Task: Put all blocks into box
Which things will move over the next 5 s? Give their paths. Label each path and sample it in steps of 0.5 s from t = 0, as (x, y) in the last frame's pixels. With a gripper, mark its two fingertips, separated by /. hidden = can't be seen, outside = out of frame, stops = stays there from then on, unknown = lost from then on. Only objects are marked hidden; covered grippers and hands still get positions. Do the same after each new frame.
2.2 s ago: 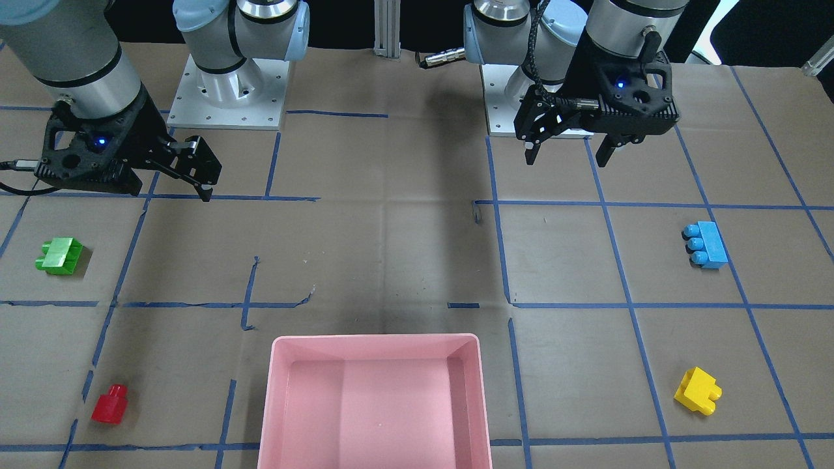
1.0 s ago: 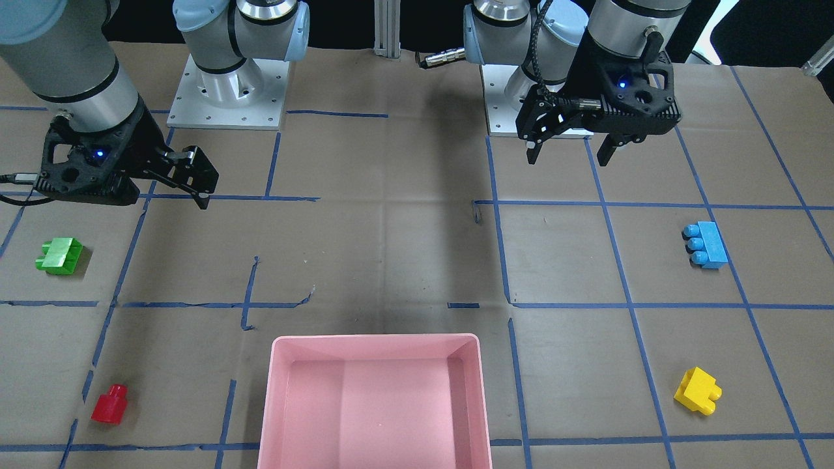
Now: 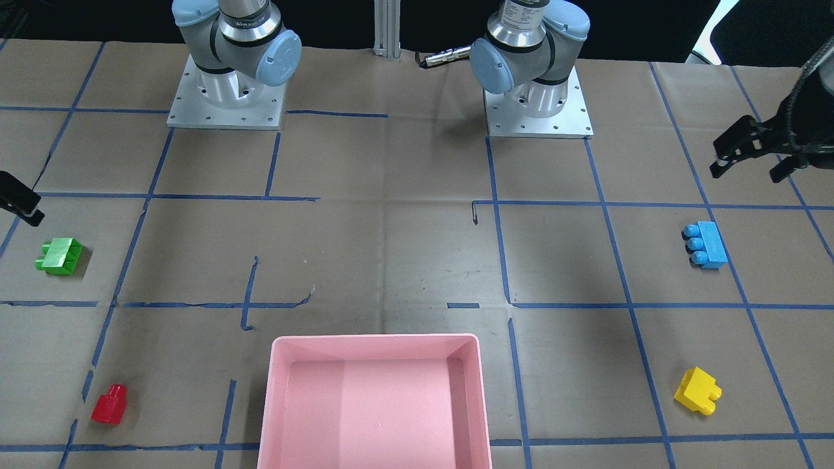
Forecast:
green block: (60, 255) (60, 256) (60, 257) (59, 258) (57, 258) (41, 257) (24, 256) (8, 255) (0, 264) (137, 313) (274, 361)
blue block: (705, 245) (705, 245) (705, 245) (705, 245) (705, 245) (705, 245) (705, 245) (705, 245) (705, 245) (736, 235) (767, 224)
robot's left gripper: (762, 183)/(708, 179) (818, 191)/(767, 183) (807, 217)/(761, 210) (760, 238)/(719, 233) (732, 255)/(694, 250) (725, 263)/(687, 259) (721, 263)/(685, 259) (715, 263)/(685, 259) (711, 262)/(688, 260) (730, 257)/(705, 254) (782, 239)/(751, 234)
robot's right gripper: (42, 222)/outside (61, 242)/(15, 230) (68, 255)/(22, 248) (75, 258)/(29, 255) (79, 253)/(33, 252) (79, 252)/(41, 252) (66, 251)/(36, 251) (24, 250)/outside outside (118, 305)/(75, 321) (325, 351)/(286, 369)

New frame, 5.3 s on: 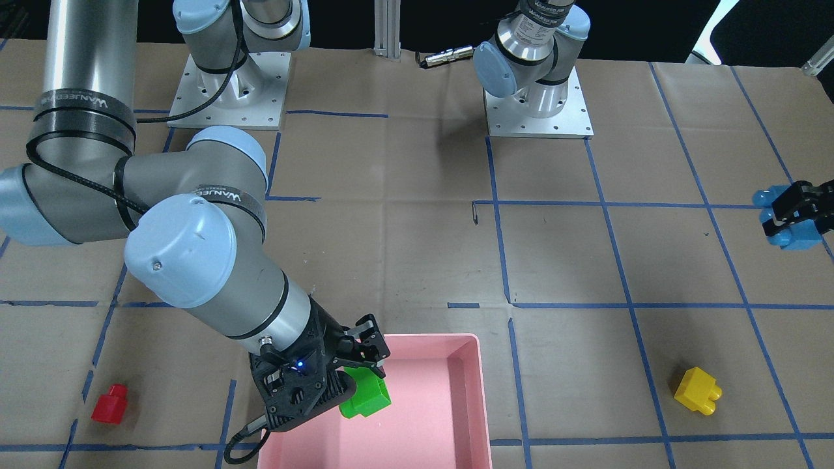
green block: (365, 393) (363, 416) (362, 423) stops
blue block: (787, 218) (748, 269) (639, 306) (518, 335) (444, 364) (419, 388) (420, 399) (423, 405) stops
red block: (110, 405) (110, 405) (110, 405) (110, 405) (110, 405) (110, 405) (110, 405) (110, 405) (102, 399) (90, 390) (78, 380)
robot's left gripper: (792, 240)/(759, 236) (760, 290)/(722, 287) (675, 342)/(632, 341) (509, 343)/(467, 343) (445, 376)/(405, 377) (440, 413)/(401, 414) (446, 416)/(400, 417) (459, 412)/(395, 413) (526, 346)/(456, 348) (649, 321)/(582, 320) (760, 332)/(694, 324)
robot's right gripper: (378, 370)/(340, 390) (390, 362)/(332, 393) (321, 341)/(259, 370) (196, 290)/(136, 313) (108, 317)/(51, 326) (96, 369)/(39, 370) (129, 390)/(78, 387) (140, 399)/(91, 396) (134, 399)/(97, 396) (121, 395)/(101, 393) (105, 371)/(83, 370)

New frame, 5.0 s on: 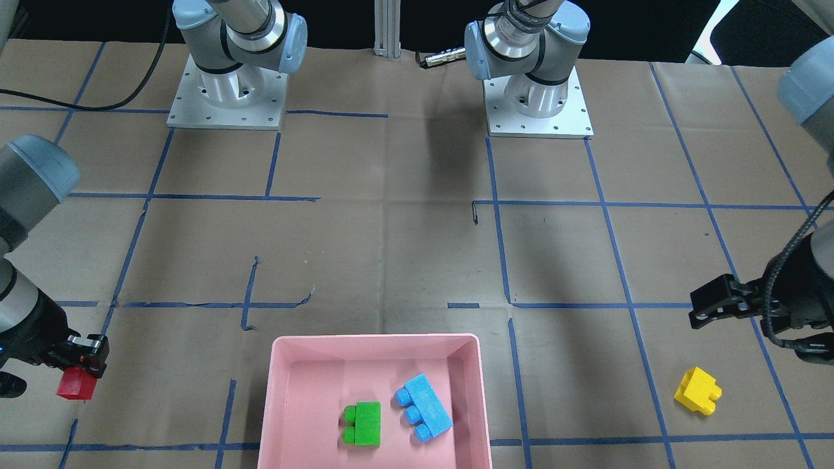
red block: (78, 380) (164, 362) (252, 363) (340, 364) (399, 365) stops
yellow block: (697, 391) (697, 391) (697, 391) (697, 391) (696, 391) (693, 390) (691, 390) (730, 404) (695, 407) (661, 411) (543, 401)
robot's left gripper: (760, 332)/(694, 324) (791, 362)/(727, 331) (772, 396)/(716, 356) (751, 420)/(702, 385) (731, 416)/(687, 383) (710, 403)/(671, 374) (703, 399)/(676, 379) (744, 412)/(711, 391) (809, 409)/(765, 388) (728, 411)/(682, 396) (537, 393)/(494, 391)
robot's right gripper: (105, 371)/(83, 370) (188, 352)/(164, 354) (341, 378)/(318, 382) (384, 384)/(340, 392) (370, 373)/(310, 383) (251, 305)/(186, 315) (184, 224)/(110, 238) (186, 183)/(114, 189) (211, 175)/(144, 172) (226, 164)/(161, 162) (243, 163)/(180, 165)

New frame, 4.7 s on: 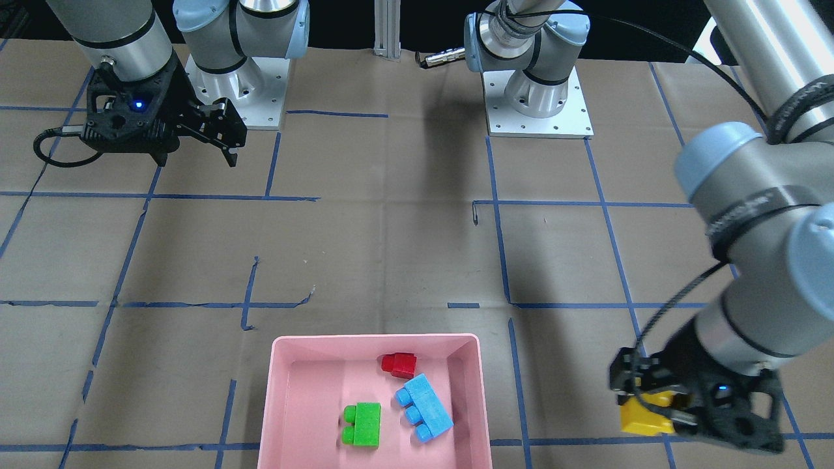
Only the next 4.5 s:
yellow block: (649, 412) (490, 395) (440, 405) (448, 398) (456, 383) stops
robot's left gripper: (670, 410)/(625, 400) (486, 386)/(444, 387) (454, 401)/(415, 403) (460, 402)/(417, 405) (481, 378)/(419, 382) (542, 286)/(479, 283) (581, 216)/(520, 211) (591, 192)/(529, 187) (593, 195)/(530, 190) (595, 201)/(532, 198)

